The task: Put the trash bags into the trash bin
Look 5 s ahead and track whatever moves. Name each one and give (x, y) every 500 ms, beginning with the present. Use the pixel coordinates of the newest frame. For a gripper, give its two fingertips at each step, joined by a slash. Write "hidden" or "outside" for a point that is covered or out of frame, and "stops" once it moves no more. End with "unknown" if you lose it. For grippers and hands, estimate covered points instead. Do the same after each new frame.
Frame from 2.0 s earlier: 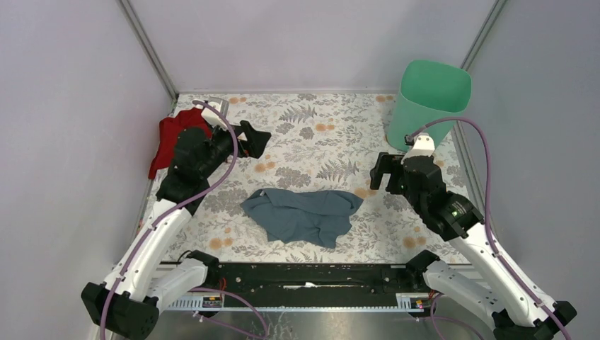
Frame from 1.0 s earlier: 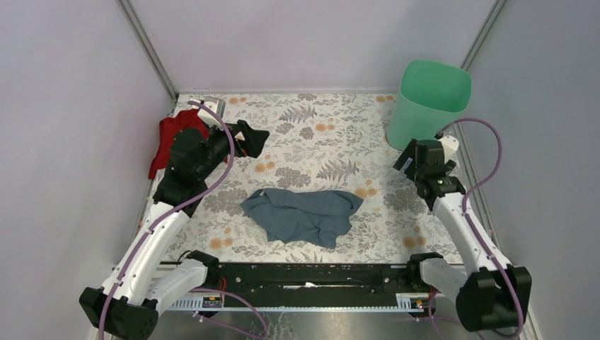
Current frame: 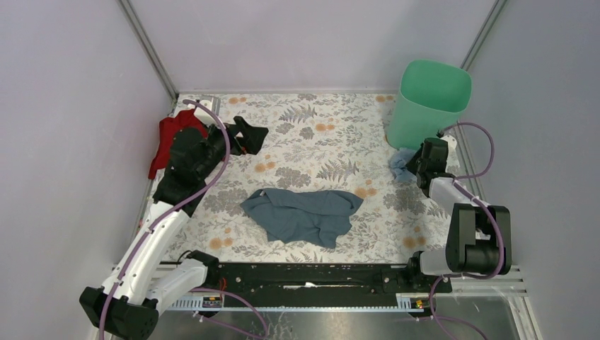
light blue plastic trash bag: (405, 165) (348, 174) (344, 164) (350, 160) (340, 158) (329, 140) (325, 130) (324, 128) (321, 126) (319, 127) (325, 145)
robot's left gripper: (243, 126)/(267, 128) (261, 127)/(282, 132) (309, 133)/(326, 133) (318, 157)/(334, 157) (330, 162)/(330, 162) (313, 138)/(313, 138) (314, 140)/(314, 140) (309, 137)/(309, 137) (307, 136)/(307, 136) (307, 136)/(307, 136) (287, 149)/(300, 141)
robot's right gripper: (410, 161)/(411, 162) (358, 164)/(358, 164) (353, 152)/(353, 152) (350, 145)/(350, 145) (344, 148)/(344, 148) (341, 159)/(355, 163) (325, 151)/(334, 154) (336, 143)/(336, 143) (333, 141)/(340, 142) (330, 136)/(336, 136) (331, 141)/(331, 141)

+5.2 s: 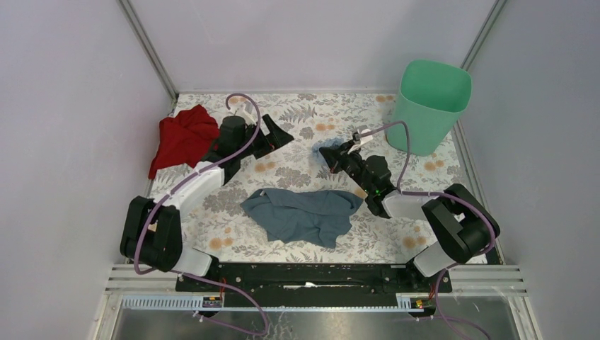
light blue plastic trash bag: (327, 153) (316, 159) (324, 169) (330, 174) (330, 175) (328, 168) (313, 121) (301, 123) (294, 154) (296, 141) (297, 151)
robot's left gripper: (276, 146)/(293, 137) (278, 141)/(296, 134) (295, 161)/(312, 157) (304, 162)/(319, 159) (313, 163)/(320, 162) (313, 169)/(317, 168) (290, 149)/(290, 149) (286, 89)/(286, 89) (247, 122)/(247, 122) (238, 130)/(238, 130) (239, 124)/(239, 124)
robot's right gripper: (320, 148)/(320, 148) (309, 159)/(309, 159) (327, 179)/(327, 179) (339, 186)/(339, 186) (340, 188)/(340, 188) (339, 189)/(339, 189) (338, 164)/(338, 164) (324, 90)/(324, 90) (348, 147)/(348, 147) (348, 149)/(348, 149) (345, 142)/(345, 142)

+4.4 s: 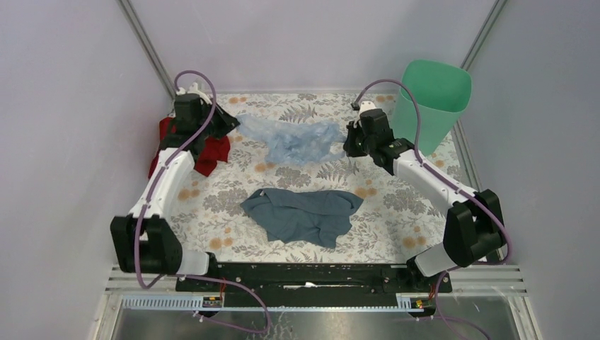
light blue plastic trash bag: (295, 140) (297, 150) (299, 159) (301, 165) (305, 165) (307, 164) (303, 147) (299, 131) (300, 121) (294, 53) (291, 27)
robot's left gripper: (239, 122)/(239, 122) (239, 127)/(239, 127) (243, 149)/(249, 143) (241, 161)/(258, 151) (244, 178)/(252, 171) (251, 182)/(258, 173) (251, 161)/(251, 161) (233, 151)/(233, 151) (259, 85)/(259, 85) (247, 108)/(247, 108) (259, 38)/(259, 38)
robot's right gripper: (346, 146)/(346, 146) (346, 144)/(346, 144) (339, 155)/(339, 155) (351, 162)/(351, 162) (356, 158)/(356, 158) (354, 157)/(354, 157) (353, 157)/(353, 157) (364, 136)/(364, 136) (337, 101)/(337, 101) (333, 99)/(333, 99) (330, 42)/(330, 42)

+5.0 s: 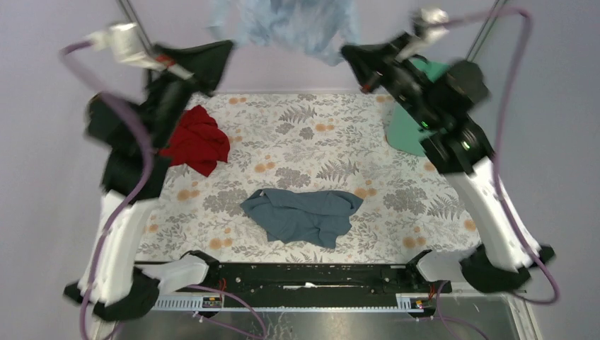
light blue plastic trash bag: (289, 22) (288, 65) (287, 108) (289, 134) (283, 131) (280, 116) (284, 81) (288, 45) (291, 49) (297, 45) (290, 102)
robot's left gripper: (243, 41)/(243, 41) (262, 148)/(262, 148) (244, 70)/(244, 70) (264, 64)/(264, 64) (264, 140)/(264, 140) (242, 42)/(242, 42) (252, 178)/(252, 178) (223, 60)/(223, 60) (255, 131)/(255, 131) (258, 120)/(258, 120) (250, 85)/(250, 85)
robot's right gripper: (338, 47)/(338, 47) (321, 143)/(321, 143) (335, 72)/(335, 72) (309, 78)/(309, 78) (318, 124)/(318, 124) (333, 44)/(333, 44) (329, 170)/(329, 170) (361, 56)/(361, 56) (322, 141)/(322, 141) (328, 114)/(328, 114) (325, 98)/(325, 98)

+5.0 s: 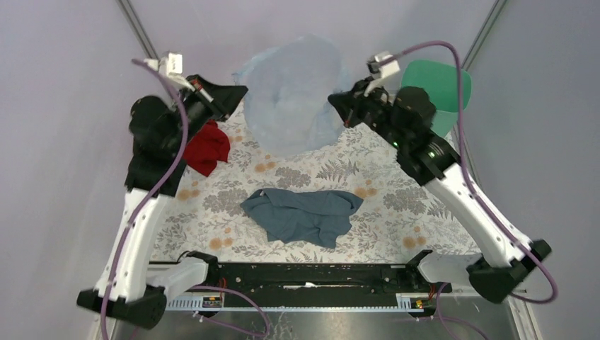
light blue plastic trash bag: (292, 97) (294, 117) (297, 137) (300, 150) (303, 149) (305, 148) (309, 147) (313, 146) (315, 145) (312, 147) (308, 150)
robot's left gripper: (248, 86)/(248, 86) (260, 136)/(260, 136) (284, 141)/(284, 141) (302, 140)/(302, 140) (303, 135)/(303, 135) (304, 134)/(304, 134) (306, 130)/(306, 130) (279, 131)/(299, 129) (295, 138)/(318, 147) (293, 122)/(318, 131) (306, 126)/(311, 128)
robot's right gripper: (329, 97)/(329, 97) (324, 142)/(324, 142) (313, 138)/(313, 138) (307, 146)/(307, 146) (300, 143)/(305, 140) (296, 145)/(304, 140) (297, 138)/(297, 138) (313, 129)/(313, 129) (316, 116)/(316, 116) stops

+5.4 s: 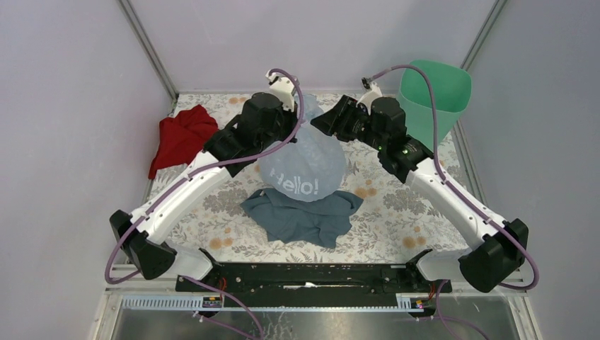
light blue plastic trash bag: (302, 152) (280, 153) (279, 154) (281, 152) (282, 153) (283, 155) (283, 155) (283, 155) (283, 151) (283, 138) (284, 113)
green trash bin: (428, 105) (428, 105) (428, 105) (428, 105) (428, 105) (422, 108) (401, 119) (382, 131) (379, 131) (379, 133) (382, 137)
robot's left gripper: (299, 123)/(299, 123) (277, 120)/(277, 120) (275, 125)/(275, 125) (276, 125)/(276, 125) (281, 128)/(281, 128) (284, 132)/(284, 132) (286, 132)/(286, 132) (284, 131)/(284, 131) (280, 126)/(280, 126) (270, 107)/(270, 107) (257, 80)/(257, 80)
robot's right gripper: (312, 120)/(322, 124) (359, 113)/(390, 116) (390, 91)/(421, 89) (392, 90)/(414, 84) (389, 101)/(407, 96) (389, 105)/(391, 104) (368, 120)/(368, 120) (351, 130)/(352, 129) (343, 122)/(361, 118) (345, 130)/(364, 123) (344, 138)/(344, 138)

